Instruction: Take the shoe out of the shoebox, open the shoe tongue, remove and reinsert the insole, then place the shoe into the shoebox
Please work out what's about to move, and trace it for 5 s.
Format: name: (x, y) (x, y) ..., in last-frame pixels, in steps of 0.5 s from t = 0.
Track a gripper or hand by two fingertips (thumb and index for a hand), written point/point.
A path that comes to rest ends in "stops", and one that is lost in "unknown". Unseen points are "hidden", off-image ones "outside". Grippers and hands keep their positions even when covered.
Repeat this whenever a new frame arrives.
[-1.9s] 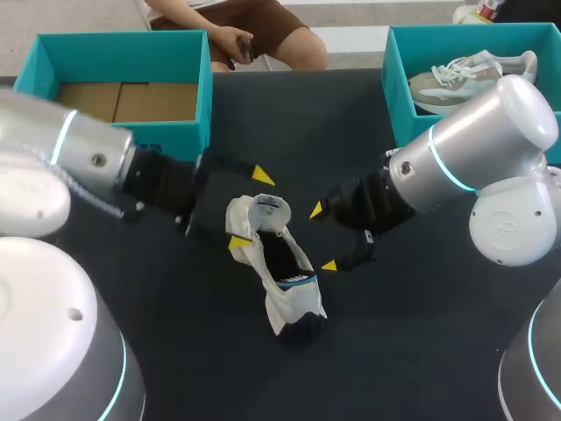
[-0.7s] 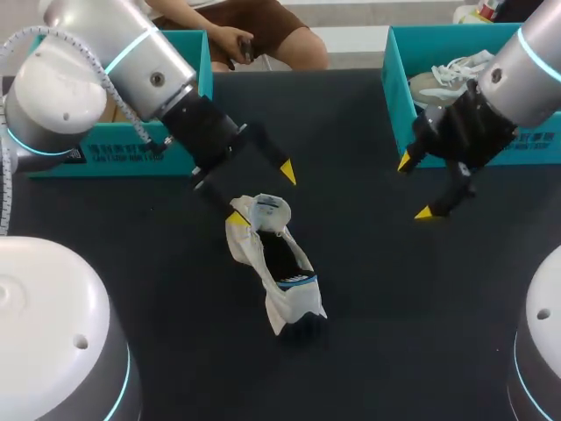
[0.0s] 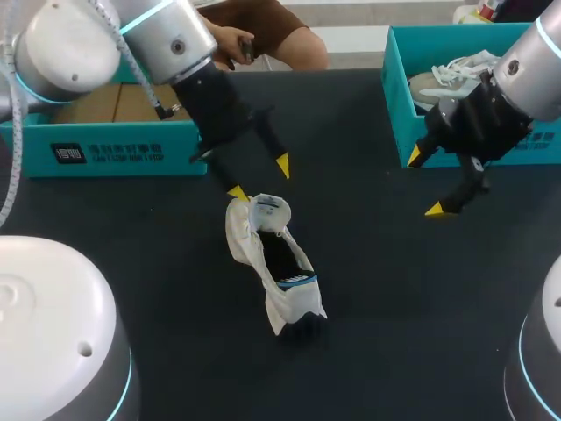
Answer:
hand on the right: outside (292, 53)/(314, 57) (287, 50)/(313, 56) (295, 48)/(316, 58) (306, 50)/(319, 60) stops
robot's left gripper: (284, 180)/(249, 204) (269, 203)/(267, 204) (270, 219)/(270, 219) (270, 220)/(269, 220) (270, 220)/(269, 221) (290, 256)/(289, 256) (293, 273)/(292, 273) (292, 293)/(292, 293) (293, 279)/(292, 279) (296, 284)/(295, 285) (301, 294)/(301, 294)

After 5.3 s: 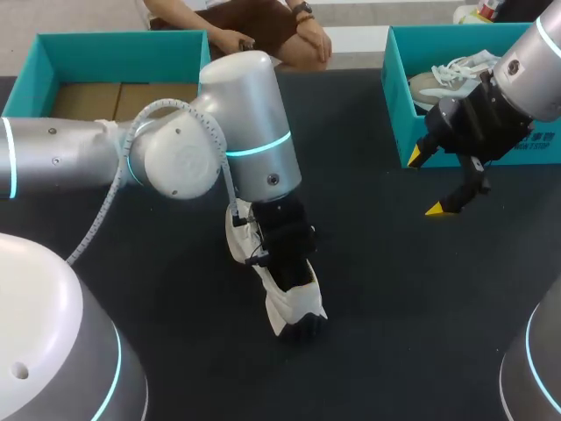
robot's left gripper: (303, 301)/(302, 301) (303, 308)/(303, 308) (296, 295)/(295, 296) (285, 273)/(284, 273) (288, 268)/(287, 268) (288, 269)/(288, 270) (301, 283)/(300, 283) (302, 293)/(301, 293) (304, 302)/(303, 302) (304, 308)/(303, 308) (303, 309)/(303, 309)

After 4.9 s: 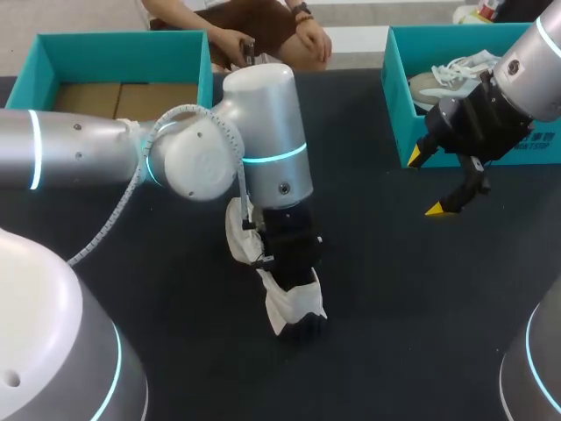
hand on the left: (254, 39)/(245, 66) (254, 39)/(245, 66) (254, 39)/(245, 67) (254, 39)/(245, 67) (253, 40)/(245, 65) (252, 39)/(245, 64) (252, 39)/(245, 64) (250, 32)/(242, 54) (248, 24)/(240, 44) outside outside
hand on the right: (311, 48)/(321, 61) (311, 48)/(321, 61) (311, 48)/(321, 61) (311, 48)/(321, 61) (290, 39)/(309, 42) outside outside outside (237, 22)/(237, 42) (223, 21)/(219, 47) (215, 22)/(209, 50)
robot's left gripper: (303, 310)/(303, 310) (301, 305)/(301, 306) (300, 303)/(299, 303) (295, 296)/(295, 296) (286, 277)/(286, 277) (280, 265)/(280, 265) (284, 265)/(284, 266) (285, 259)/(284, 259) (281, 258)/(281, 258) (284, 278)/(284, 278) (289, 279)/(289, 279)

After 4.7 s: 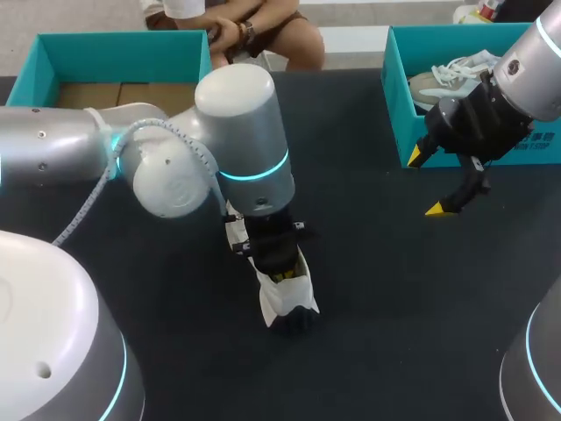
robot's left gripper: (284, 280)/(284, 281) (288, 283)/(287, 283) (292, 294)/(292, 294) (284, 263)/(283, 264) (289, 248)/(262, 257) (295, 242)/(249, 256) (290, 232)/(243, 244) (284, 201)/(236, 216) (268, 201)/(251, 206) (267, 217)/(261, 219) (265, 212)/(251, 217)

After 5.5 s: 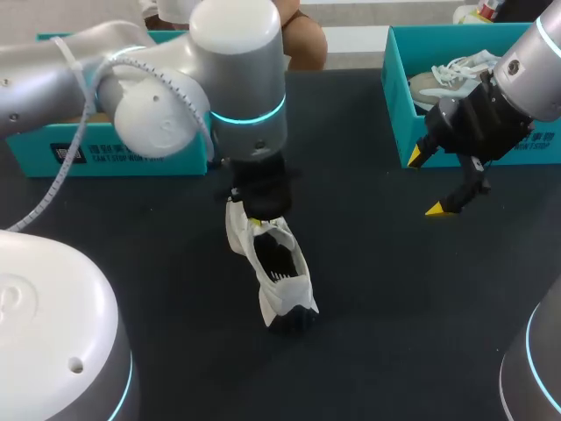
robot's left gripper: (266, 221)/(259, 224) (265, 243)/(259, 245) (274, 250)/(263, 252) (279, 249)/(269, 253) (282, 231)/(258, 249) (278, 234)/(245, 269) (269, 253)/(259, 298) (260, 259)/(262, 304) (286, 273)/(296, 318) (292, 295)/(300, 322) (291, 303)/(299, 323)

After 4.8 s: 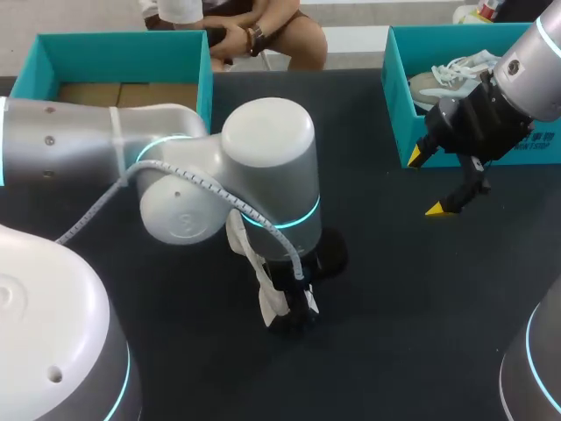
white and black shoe: (272, 259) (269, 256) (263, 212) (246, 167) (221, 129) (191, 91) (139, 57) (92, 46) (85, 42) (49, 26) (40, 25)
robot's left gripper: (293, 301)/(301, 322) (292, 317)/(294, 324) (277, 284)/(277, 291) (251, 221)/(250, 228) (240, 208)/(238, 216) (187, 147)/(186, 153) (120, 109)/(117, 114) (64, 90)/(60, 95) (65, 90)/(61, 95) (33, 71)/(30, 76) (20, 76)/(17, 81)

